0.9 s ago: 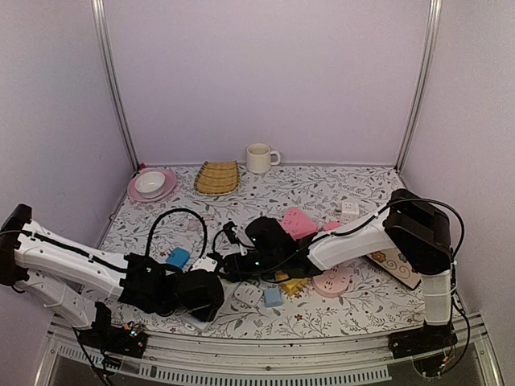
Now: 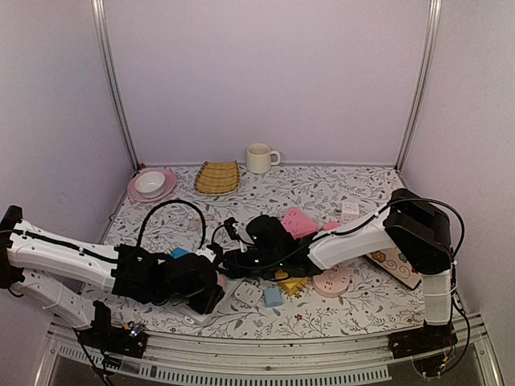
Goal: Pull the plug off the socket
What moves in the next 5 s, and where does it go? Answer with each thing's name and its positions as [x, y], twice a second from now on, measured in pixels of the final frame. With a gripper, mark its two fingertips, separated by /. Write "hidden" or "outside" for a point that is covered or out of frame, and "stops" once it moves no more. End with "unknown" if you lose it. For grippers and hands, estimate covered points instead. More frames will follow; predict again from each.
pink cube plug: [213, 287] [215, 283] [212, 264] [207, 244] [206, 237] [207, 237] [213, 229] [214, 244] [210, 245] [206, 253] [197, 266]
robot's left gripper: [202, 282]/[222, 293] [206, 280]/[225, 288] [205, 270]/[224, 275] [195, 242]/[214, 243] [195, 247]/[211, 244] [202, 240]/[217, 235] [207, 226]/[221, 220] [209, 245]/[224, 242] [202, 241]/[223, 237] [194, 239]/[219, 235] [182, 237]/[208, 233]
robot's right gripper: [215, 269]/[224, 266] [217, 268]/[227, 265] [221, 271]/[231, 268] [238, 255]/[252, 251] [270, 253]/[286, 249] [275, 251]/[291, 247] [278, 251]/[294, 247] [280, 254]/[297, 250] [280, 254]/[297, 250] [279, 254]/[298, 250] [285, 250]/[314, 245]

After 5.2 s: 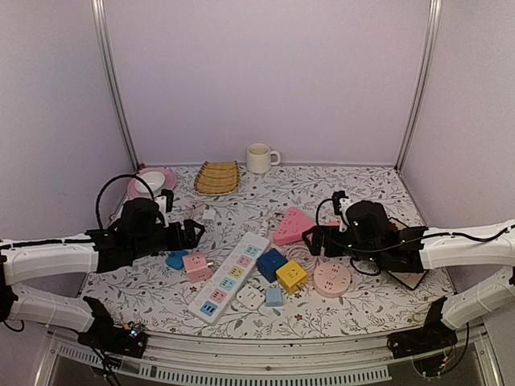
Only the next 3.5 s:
robot's left gripper: [177, 231]/[204, 229] [145, 213]/[173, 207] [125, 219]/[152, 209] [110, 203]/[138, 192] [98, 210]/[126, 201] [104, 202]/[132, 196] [111, 200]/[140, 198] [112, 200]/[140, 198]
robot's right gripper: [303, 235]/[332, 234] [365, 201]/[393, 207] [401, 203]/[428, 211] [393, 196]/[420, 198] [392, 196]/[418, 197] stops

